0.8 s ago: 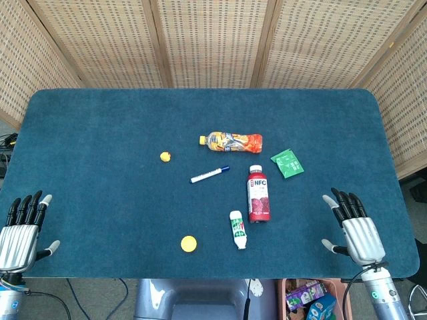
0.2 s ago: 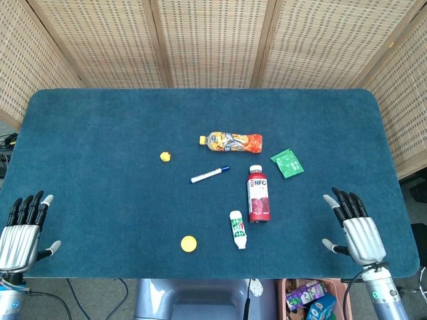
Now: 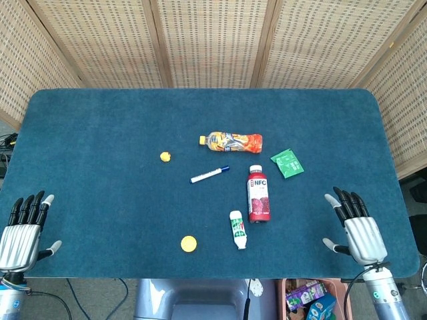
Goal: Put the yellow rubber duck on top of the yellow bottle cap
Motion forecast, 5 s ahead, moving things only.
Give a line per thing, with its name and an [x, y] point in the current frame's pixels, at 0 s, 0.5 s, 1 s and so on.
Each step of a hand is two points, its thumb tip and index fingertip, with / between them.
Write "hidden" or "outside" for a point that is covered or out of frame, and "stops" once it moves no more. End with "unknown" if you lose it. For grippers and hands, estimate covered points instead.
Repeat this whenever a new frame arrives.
yellow rubber duck: [165, 157] [165, 157] [165, 157] [165, 157] [165, 157] [165, 157] [165, 157] [167, 157] [175, 167] [170, 198] [178, 220]
left hand: [60, 242]/[53, 196] [77, 216]/[75, 175] [105, 180]/[107, 149] [128, 165]/[132, 142] [149, 163]/[153, 143] [159, 163]/[163, 146] [163, 164]/[167, 149] [165, 164]/[170, 149] [173, 173]/[177, 159] [166, 204]/[173, 191] [174, 225]/[181, 214]
right hand: [324, 239]/[326, 195] [328, 236]/[332, 192] [334, 233]/[339, 189] [337, 230]/[342, 188] [338, 229]/[345, 186] [339, 228]/[347, 186] [340, 228]/[348, 185] [340, 227]/[348, 185] [340, 228]/[348, 185] [342, 227]/[351, 184] [344, 227]/[354, 184]

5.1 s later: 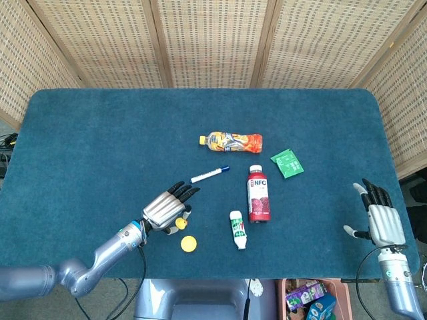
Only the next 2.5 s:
yellow rubber duck: [181, 223] [183, 235] [185, 241] [186, 243] stops
left hand: [177, 229]/[184, 217] [179, 241]/[187, 230] [180, 247]/[188, 236] [182, 248]/[191, 238] [182, 248]/[200, 229] [167, 231]/[188, 196]

